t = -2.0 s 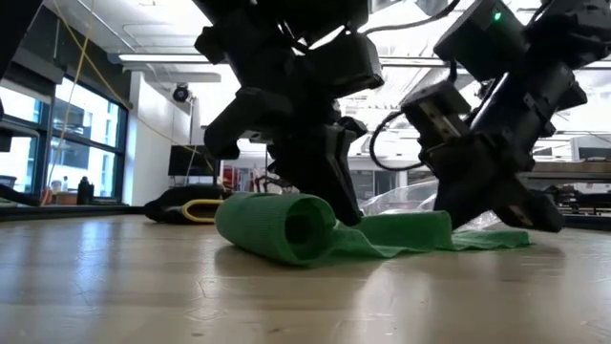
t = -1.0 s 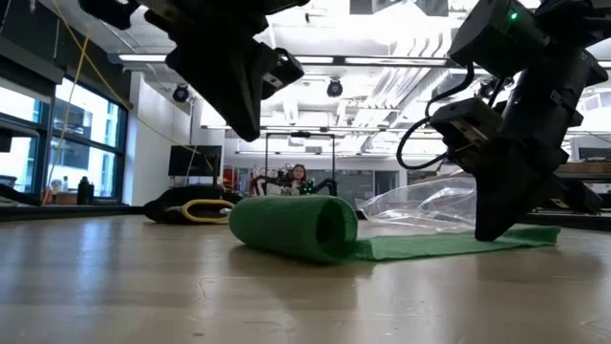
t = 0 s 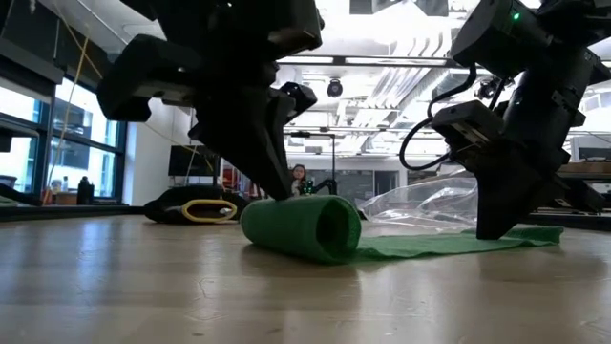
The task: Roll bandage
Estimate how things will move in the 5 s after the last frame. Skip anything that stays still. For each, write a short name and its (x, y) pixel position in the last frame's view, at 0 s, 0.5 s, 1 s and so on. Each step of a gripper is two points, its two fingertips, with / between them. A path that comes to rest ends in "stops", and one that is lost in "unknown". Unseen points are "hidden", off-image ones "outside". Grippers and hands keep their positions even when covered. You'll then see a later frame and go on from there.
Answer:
green bandage: (331, 232) (334, 232) (334, 232) (334, 232) (335, 232) (352, 232) (372, 231) (359, 231) stops
robot's left gripper: (285, 200)/(285, 200) (286, 198)/(286, 198) (324, 197)/(324, 197) (297, 179)/(297, 179) (276, 207)/(276, 207) (315, 202)/(315, 202) (364, 209)/(364, 209) (403, 151)/(403, 151) (284, 188)/(284, 188) (324, 186)/(324, 186) (331, 195)/(331, 195)

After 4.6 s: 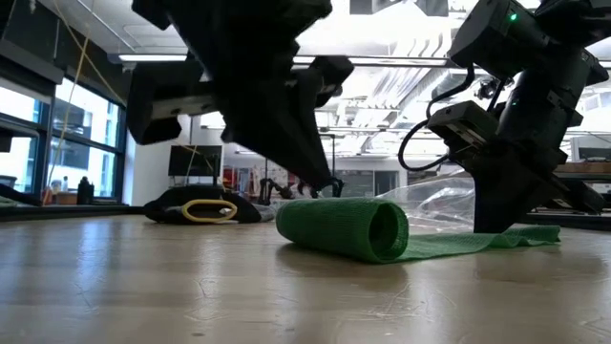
green bandage: (362, 231) (363, 232) (358, 231) (360, 231) (375, 230) (394, 230) (419, 228) (427, 226) stops
robot's left gripper: (326, 185)/(326, 185) (329, 207)/(329, 207) (363, 213)/(363, 213) (332, 164)/(332, 164) (298, 248)/(298, 248) (334, 227)/(334, 227) (403, 207)/(403, 207) (466, 186)/(466, 186) (455, 150)/(455, 150) (355, 178)/(355, 178) (373, 217)/(373, 217)
robot's right gripper: (484, 246)/(484, 246) (485, 247)/(485, 247) (484, 246)/(484, 246) (484, 246)/(484, 246) (483, 246)/(483, 246) (483, 245)/(483, 245) (483, 245)/(483, 245) (484, 237)/(484, 237) (494, 209)/(494, 209) (459, 184)/(459, 184) (475, 246)/(475, 246)

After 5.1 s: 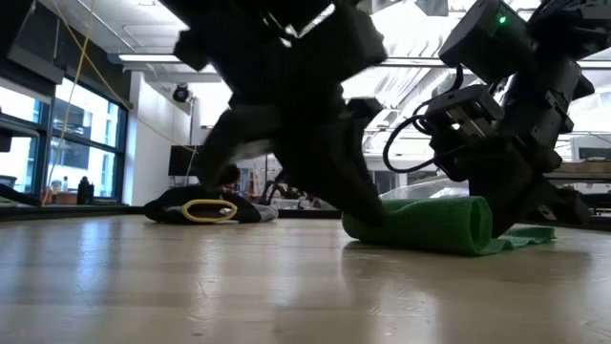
green bandage: (426, 226) (427, 226) (437, 225) (442, 224) (447, 222) (447, 222) (446, 222) (448, 222) (453, 222) (457, 223) (458, 223)
clear plastic bag: (432, 205) (432, 205) (431, 205) (429, 204) (427, 204) (426, 204) (425, 204) (423, 204) (420, 204) stops
robot's left gripper: (379, 225)/(379, 225) (382, 232)/(382, 232) (412, 207)/(412, 207) (420, 222)/(420, 222) (434, 195)/(434, 195) (440, 153)/(440, 153) (451, 131)/(451, 131) (373, 111)/(373, 111) (304, 110)/(304, 110) (297, 102)/(297, 102) (327, 115)/(327, 115)
robot's right gripper: (476, 247)/(476, 247) (471, 248)/(471, 248) (469, 248)/(469, 248) (479, 235)/(479, 235) (481, 202)/(481, 202) (486, 202)/(486, 202) (490, 203)/(490, 203) (454, 227)/(454, 227) (473, 237)/(473, 237) (526, 246)/(526, 246) (526, 229)/(526, 229)

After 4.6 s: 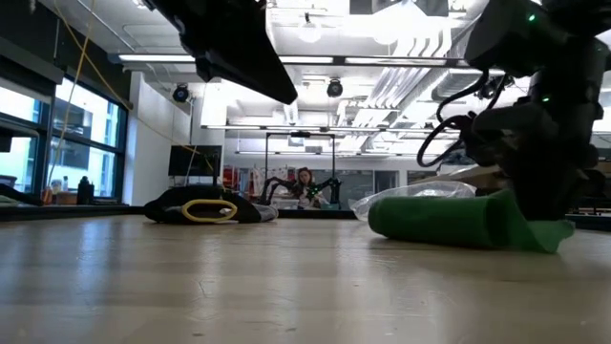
green bandage: (458, 223) (458, 223) (458, 224) (457, 225) (454, 224) (440, 222) (428, 223) (419, 223) (420, 223) (424, 223) (429, 223)
robot's left gripper: (295, 100)/(295, 100) (343, 132)/(343, 132) (509, 121)/(509, 121) (495, 197)/(495, 197) (506, 218)/(506, 218) (455, 233)/(455, 233) (400, 240)/(400, 240) (399, 225)/(399, 225) (397, 220)/(397, 220) (381, 167)/(381, 167) (371, 202)/(371, 202)
robot's right gripper: (535, 248)/(535, 248) (527, 222)/(527, 222) (552, 192)/(552, 192) (540, 180)/(540, 180) (530, 177)/(530, 177) (526, 176)/(526, 176) (507, 166)/(507, 166) (518, 206)/(518, 206) (518, 236)/(518, 236) (573, 243)/(573, 243) (567, 242)/(567, 242)

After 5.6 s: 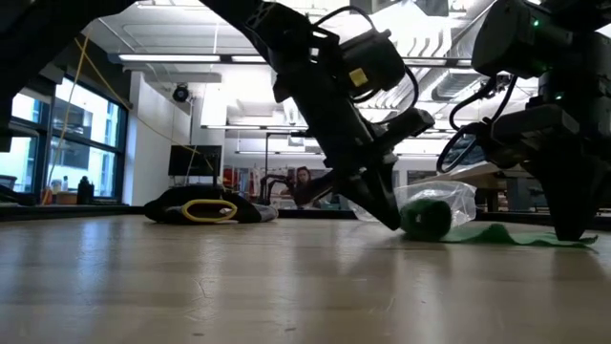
green bandage: (442, 224) (458, 223) (472, 223) (473, 223) (474, 223) (478, 223) (482, 224) (483, 224) (484, 224) (485, 224) (496, 223)
robot's left gripper: (395, 226)/(395, 226) (410, 220)/(410, 220) (434, 206)/(434, 206) (444, 197)/(444, 197) (453, 199)/(453, 199) (452, 203)/(452, 203) (453, 204)/(453, 204) (464, 194)/(464, 194) (441, 184)/(441, 184) (427, 225)/(427, 225) (440, 228)/(440, 228)
robot's right gripper: (565, 242)/(565, 242) (566, 228)/(566, 228) (517, 204)/(517, 204) (521, 227)/(521, 227) (530, 233)/(530, 233) (578, 250)/(578, 250) (572, 239)/(572, 239) (543, 213)/(543, 213) (529, 199)/(529, 199) stops

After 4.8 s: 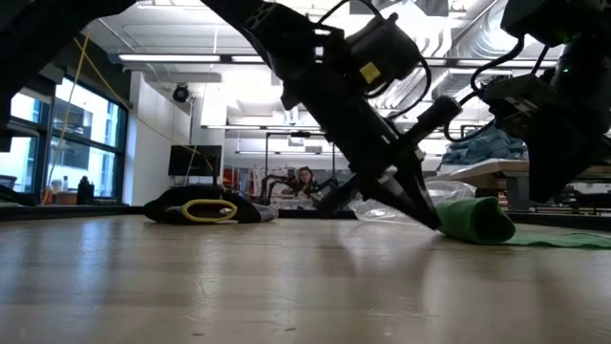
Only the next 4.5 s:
green bandage: (486, 224) (511, 222) (524, 221) (537, 221) (537, 221) (541, 221) (557, 222) stops
robot's left gripper: (435, 225)/(435, 225) (471, 201)/(471, 201) (475, 156)/(475, 156) (393, 128)/(393, 128) (460, 150)/(460, 150) (494, 212)/(494, 212) (505, 219)/(505, 219) (498, 220)/(498, 220) (498, 210)/(498, 210) (472, 205)/(472, 205)
robot's right gripper: (534, 201)/(534, 201) (534, 201)/(534, 201) (557, 192)/(557, 192) (560, 203)/(560, 203) (576, 166)/(576, 166) (563, 166)/(563, 166) (586, 170)/(586, 170) (589, 188)/(589, 188) (567, 201)/(567, 201) (518, 197)/(518, 197)

